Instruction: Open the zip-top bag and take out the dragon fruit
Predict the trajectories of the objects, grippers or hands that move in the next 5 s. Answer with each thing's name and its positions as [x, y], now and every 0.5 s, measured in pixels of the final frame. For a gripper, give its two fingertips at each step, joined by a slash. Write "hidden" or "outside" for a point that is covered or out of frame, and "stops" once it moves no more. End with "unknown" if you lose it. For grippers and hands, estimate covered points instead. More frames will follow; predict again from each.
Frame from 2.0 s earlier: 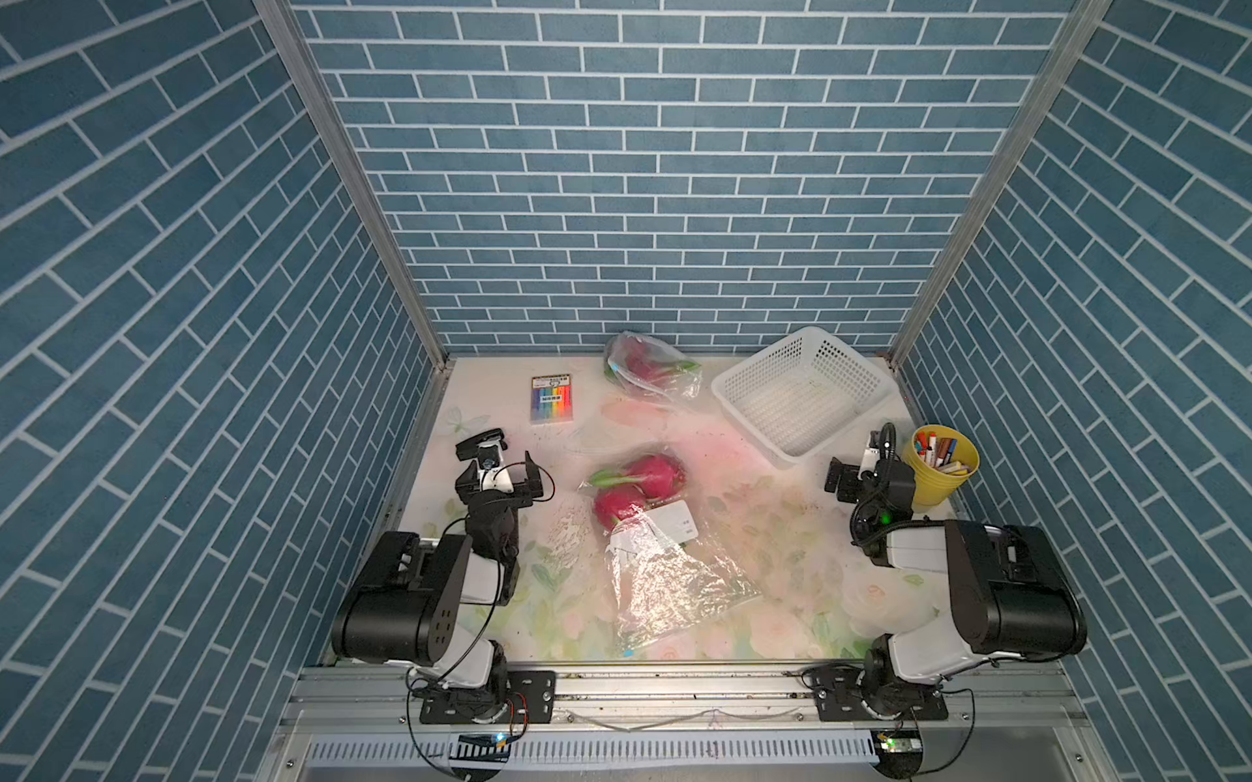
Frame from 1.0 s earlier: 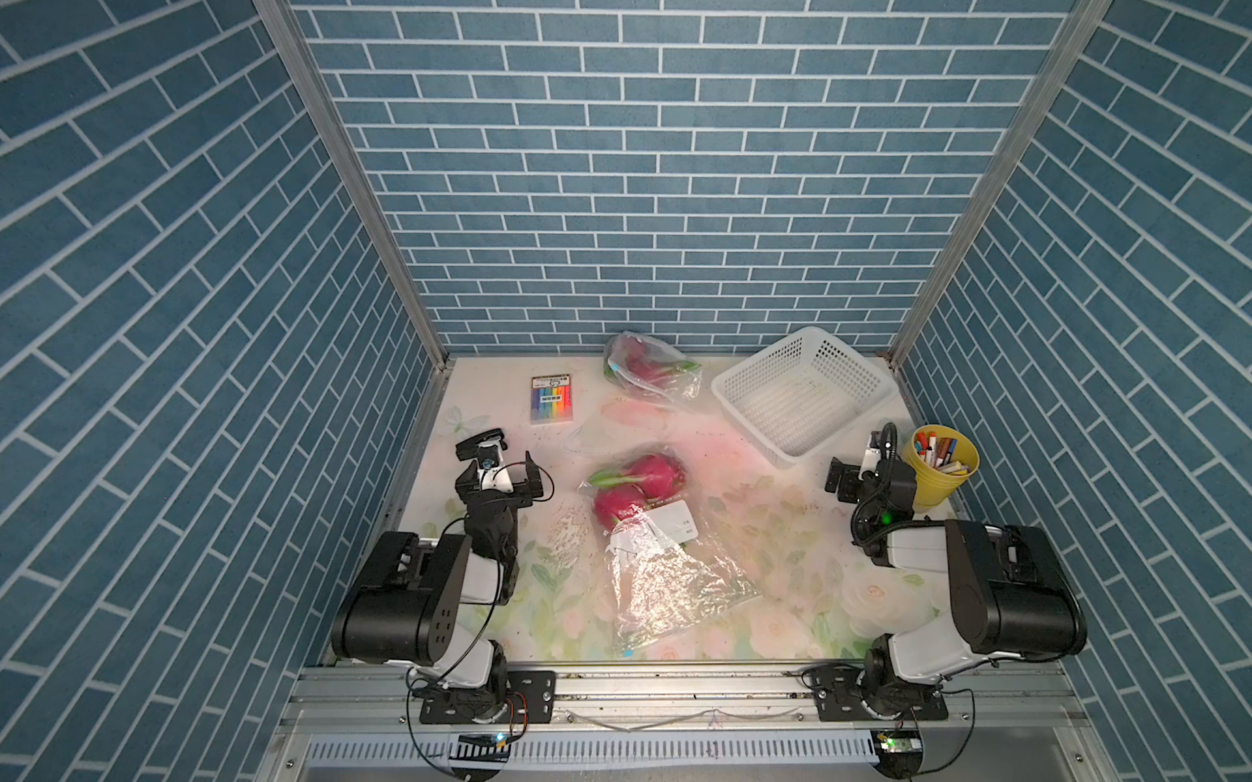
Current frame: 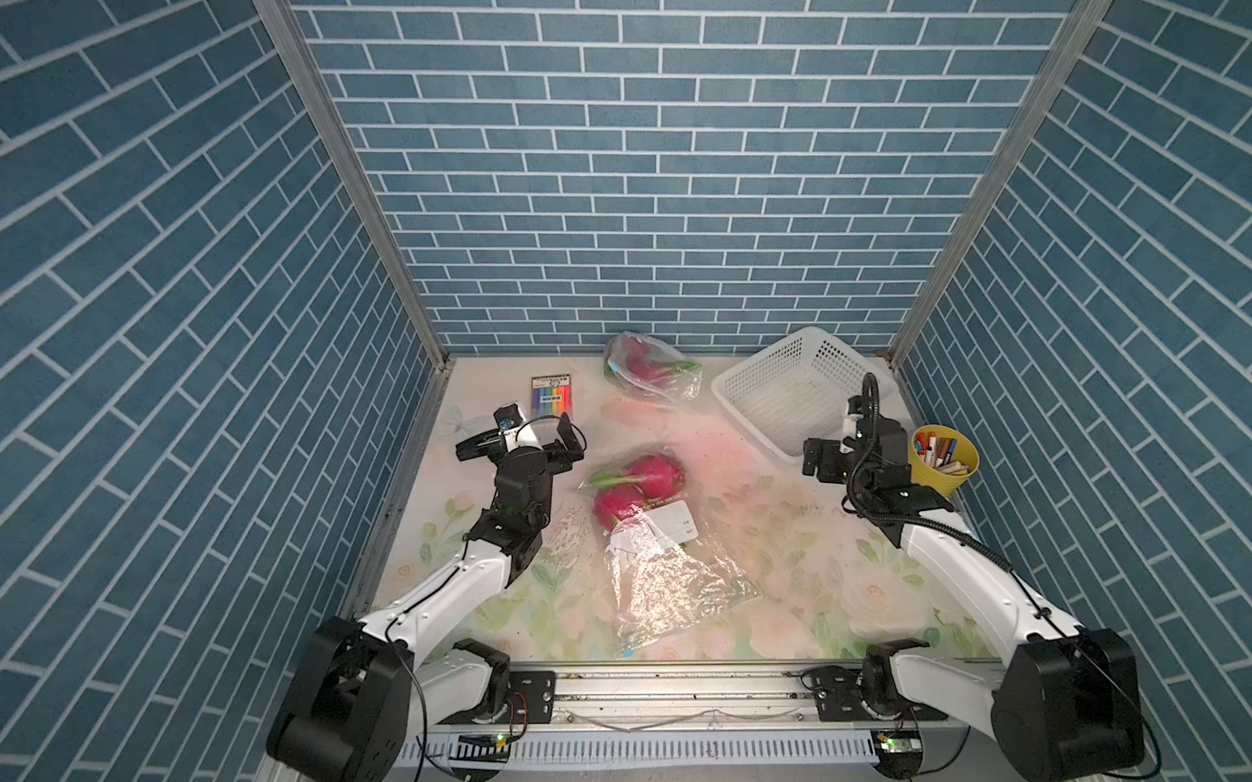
clear zip-top bag: [661, 549] [661, 549] [661, 546] [663, 524] [669, 487] [660, 495] [653, 502] [655, 499] [663, 479] [669, 475] [671, 471]
pink dragon fruit: [620, 508] [620, 508] [621, 507] [629, 493] [646, 457] [637, 464] [630, 469] [631, 469] [644, 465] stops
pink dragon fruit: [651, 475] [651, 475] [652, 474] [658, 462] [668, 435] stops
robot's left gripper: [518, 429]/[566, 416] [572, 501]/[611, 493] [609, 553]/[625, 549] [639, 508]/[646, 506] [643, 447]/[650, 445] [642, 442]/[649, 440] [601, 499]/[631, 489] [612, 531]/[627, 527] [639, 481]/[639, 481] [646, 482]/[646, 482] [643, 473]/[645, 473]
robot's right gripper: [806, 444]/[855, 448] [738, 479]/[782, 474] [736, 479]/[781, 476] [724, 486]/[765, 477] [677, 507]/[714, 478] [649, 562]/[675, 517] [652, 565]/[678, 523] [658, 555]/[686, 514] [664, 558]/[688, 513] [664, 541]/[682, 495] [667, 510]/[670, 503]

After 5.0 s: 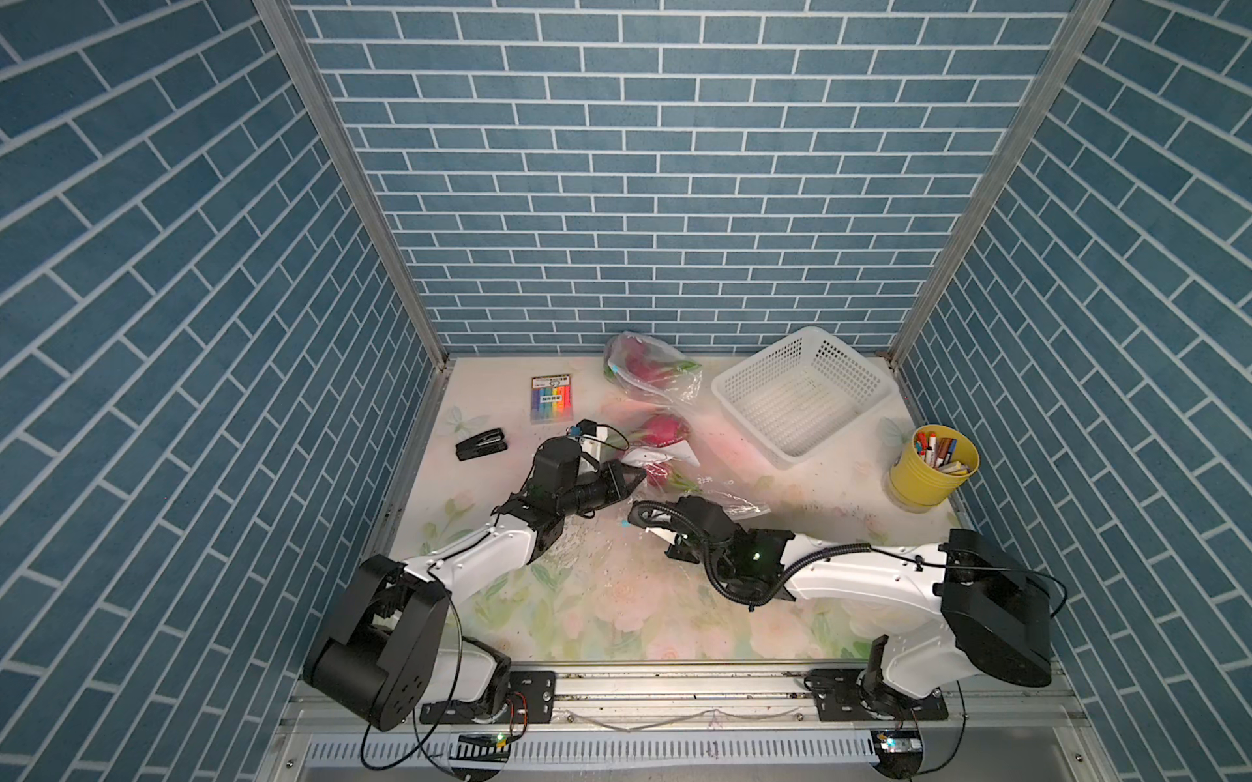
clear zip-top bag: [671, 471] [648, 452] [657, 457] stops
pink dragon fruit: [661, 430] [655, 438] [663, 456] [666, 458] [671, 462] stops
robot's left gripper: [643, 473]/[645, 473] [584, 401]/[615, 399] [586, 413]/[608, 429] [626, 414]/[631, 422] [631, 406]/[638, 415] [639, 415]/[642, 419] [640, 417]/[640, 417] [623, 398]/[640, 416] [650, 412]/[657, 424] stops
robot's right gripper: [667, 510]/[670, 503] [668, 454]/[669, 453] [677, 423]/[678, 423] [680, 430]/[681, 429] [681, 432]/[682, 431] [684, 434]/[685, 433] [687, 433]/[688, 432] [692, 438]/[692, 437] [692, 436]/[693, 435] [697, 430]/[697, 429] [691, 436]/[701, 425]

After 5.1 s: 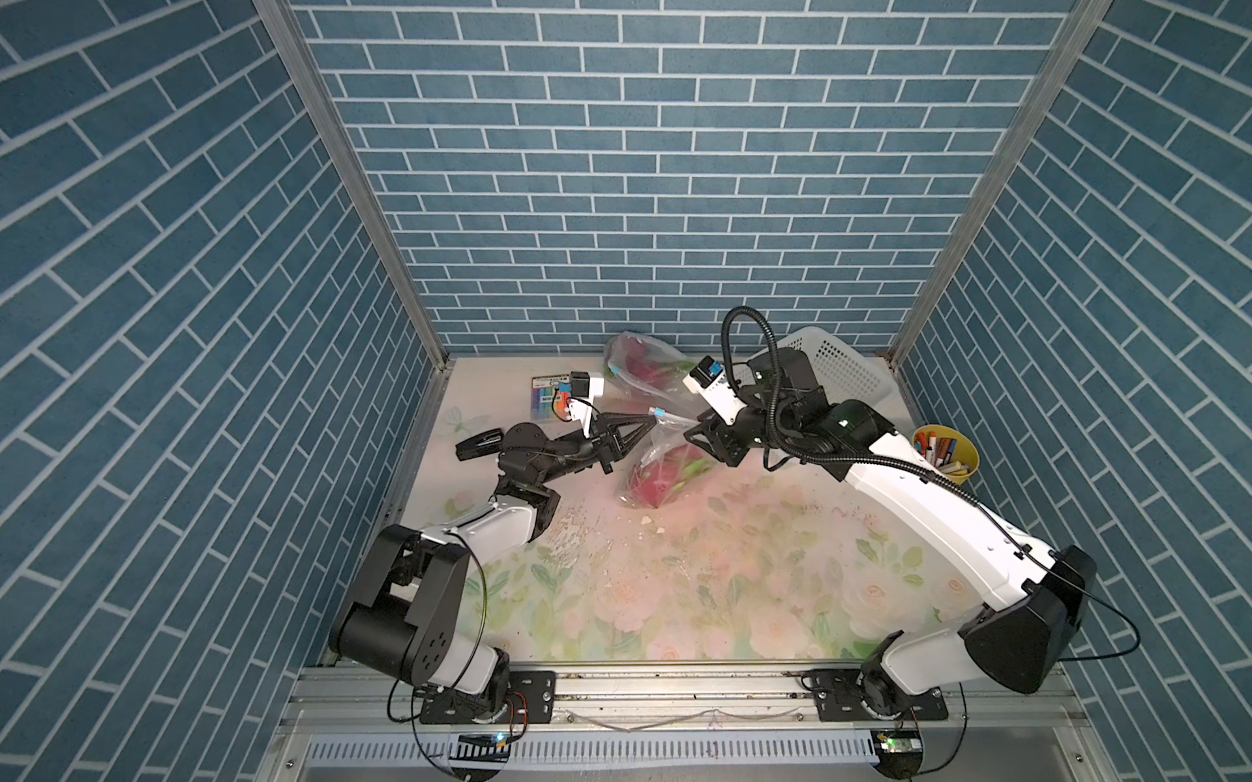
robot's right gripper: [687, 435]/[699, 421] [667, 427]/[676, 414] [666, 424]/[669, 420] [665, 425]/[667, 422] [672, 431]/[674, 428] [675, 430]/[677, 427] [679, 434]/[681, 431] [679, 433]/[681, 430] [680, 433]/[682, 430] [682, 436]/[684, 433] [696, 444]/[698, 441]

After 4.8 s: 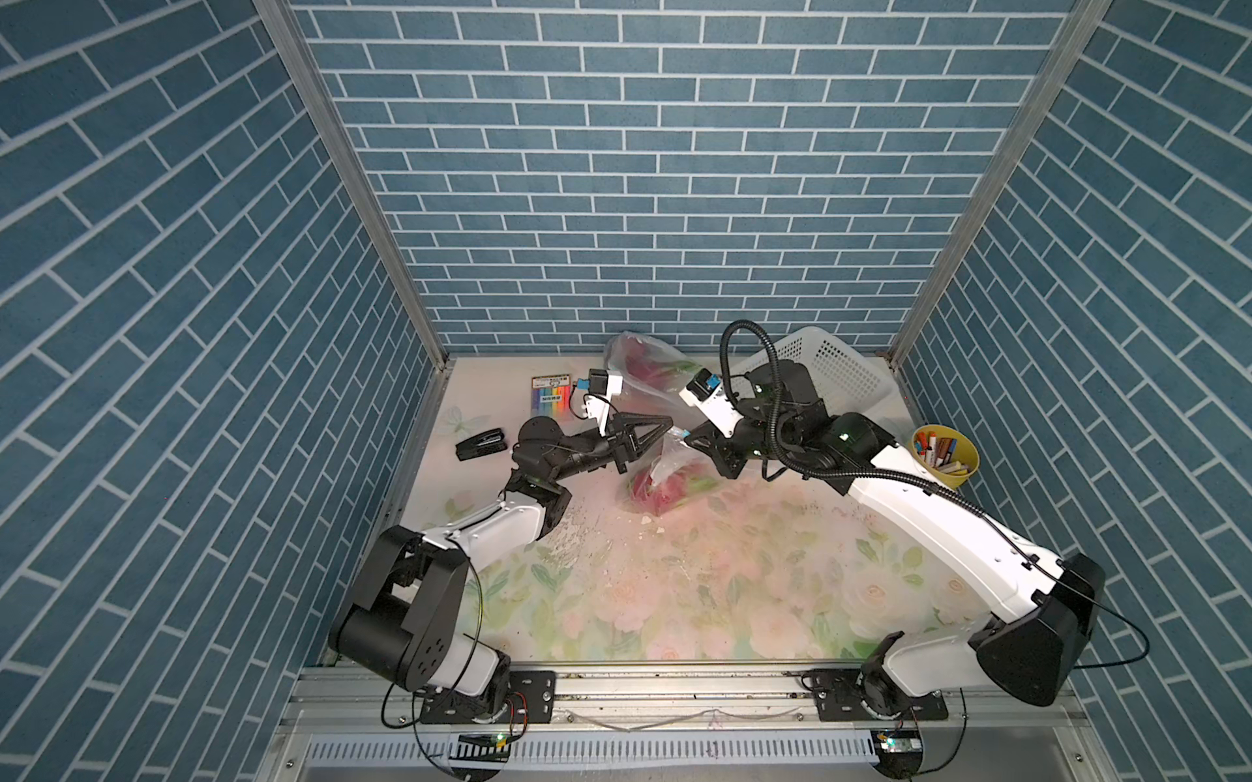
clear zip-top bag: [669, 473] [669, 467] [671, 467] [672, 466] [671, 462] [671, 461] [668, 450] [666, 442] [666, 441] [665, 438] [659, 448]
pink dragon fruit: [657, 491] [657, 491] [652, 488] [650, 486] [650, 485] [653, 485] [650, 472] [648, 462] [646, 461] [644, 459] [636, 463]
robot's left gripper: [669, 420]/[669, 420] [644, 405]/[644, 405] [627, 371]/[627, 371] [596, 351]/[596, 351] [625, 386]/[640, 395] [660, 416]/[661, 418] [654, 399]/[654, 399] [646, 383]/[646, 383] [645, 385]/[645, 385] [637, 380]/[637, 380] [623, 407]/[623, 407]
robot's right gripper: [690, 440]/[692, 437] [703, 447]/[705, 445] [717, 448]/[719, 445] [746, 485]/[749, 483] [733, 458]/[736, 455] [732, 450]/[735, 447] [728, 436]/[731, 434] [727, 434]/[730, 432] [737, 449]/[740, 446] [735, 458]/[743, 450] [704, 426]/[721, 411]

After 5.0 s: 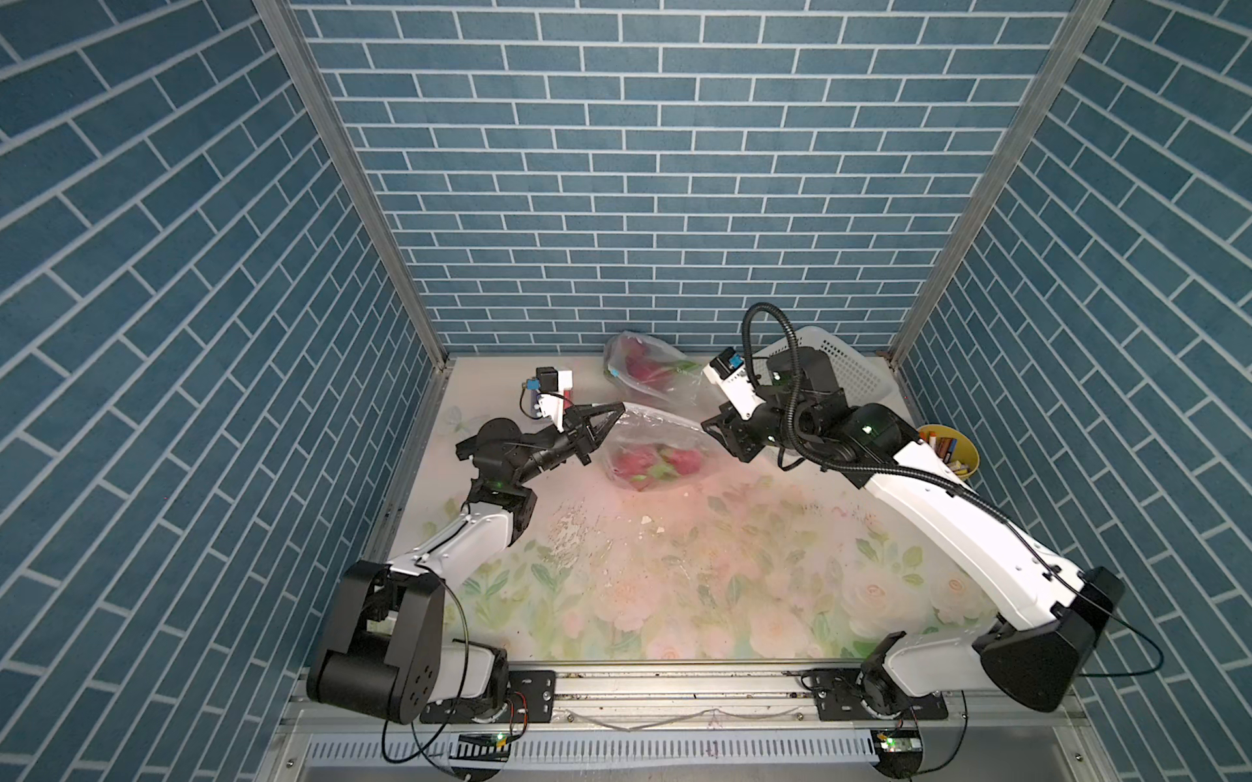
clear zip-top bag: [659, 448] [650, 448] [645, 449] [655, 454] [659, 463] [657, 469] [651, 472] [645, 475] [649, 476] [667, 473] [680, 471]
pink dragon fruit: [636, 463] [632, 465] [622, 462] [626, 461] [644, 471] [647, 479] [639, 482] [631, 482] [633, 477] [653, 474] [664, 475]
pink dragon fruit: [681, 461] [675, 465] [657, 485] [659, 494] [661, 508] [660, 514] [657, 512] [654, 511] [660, 512] [678, 510] [691, 509]
robot's left gripper: [623, 407]/[623, 407] [621, 398]/[621, 398] [635, 370]/[635, 370] [640, 380]/[640, 380] [654, 384]/[654, 384] [658, 386]/[658, 386] [656, 387]/[656, 387] [649, 412]/[649, 412] [642, 410]/[645, 409] [626, 420]/[645, 423] [664, 451]/[665, 451]
robot's right gripper: [704, 426]/[721, 411] [673, 443]/[683, 433] [648, 459]/[660, 446] [690, 417]/[716, 397] [663, 440]/[695, 411] [640, 440]/[660, 423] [655, 433]/[658, 431] [624, 479]/[657, 454] [641, 463]/[642, 462] [676, 457]/[677, 457] [678, 456]/[679, 456]

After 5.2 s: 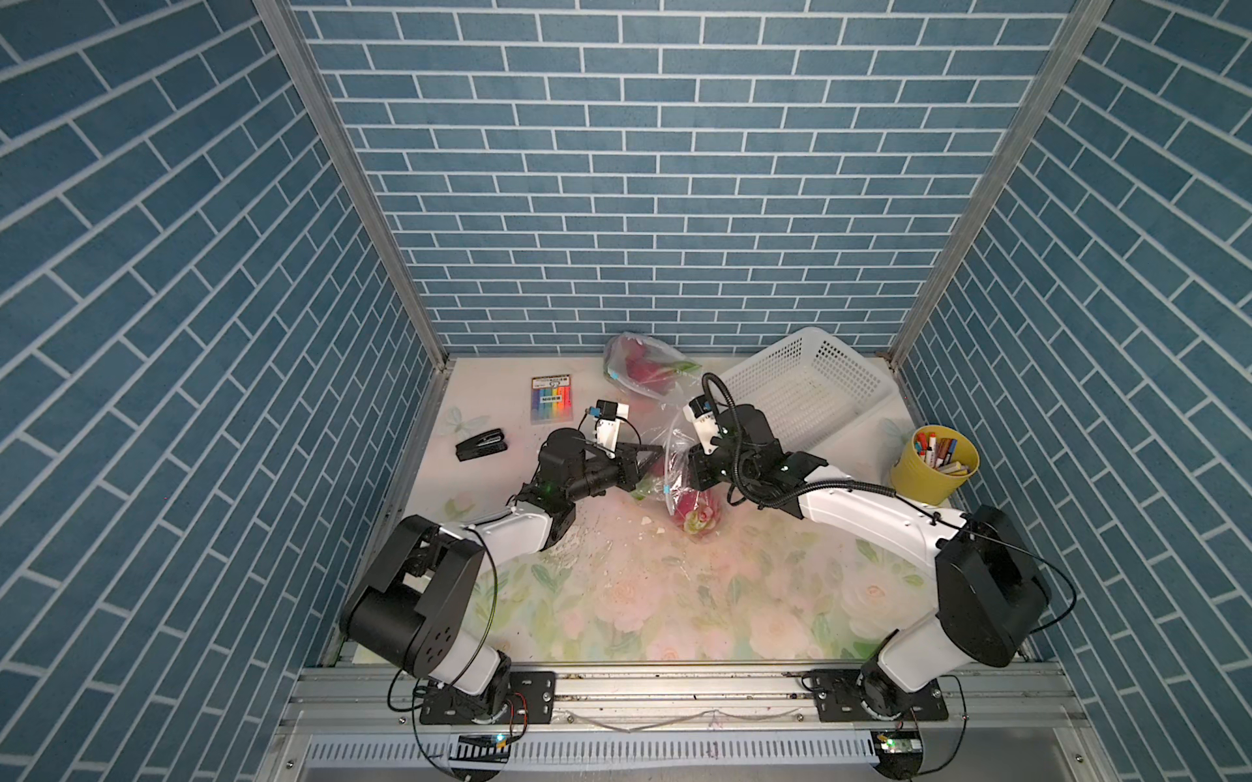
clear zip-top bag: [683, 471] [685, 471] [663, 450] [640, 452] [640, 457] [642, 471] [638, 485] [632, 493] [620, 499] stops
pink dragon fruit: [665, 475] [679, 481] [659, 459] [626, 477] [628, 481] [630, 485] [628, 485] [622, 483] [616, 481] stops
pink dragon fruit: [694, 510] [704, 514] [667, 500] [614, 500] [622, 504] [626, 510] [616, 512] [608, 514] [597, 516] stops
robot's left gripper: [660, 449]/[661, 449] [645, 438]/[645, 438] [638, 417]/[638, 417] [647, 428]/[648, 428] [652, 422]/[652, 422] [659, 426]/[659, 426] [656, 430]/[657, 430] [660, 437]/[660, 437] [655, 455]/[661, 455] [586, 435]/[614, 429] [595, 458]/[612, 451]
robot's right gripper: [682, 454]/[683, 454] [705, 455]/[706, 455] [691, 431]/[715, 421] [694, 418]/[695, 418] [670, 430]/[671, 430] [643, 432]/[644, 432] [655, 463]/[661, 462] [653, 475]/[664, 471] [644, 488]/[659, 481] [645, 490]/[656, 485] [633, 485]/[647, 478]

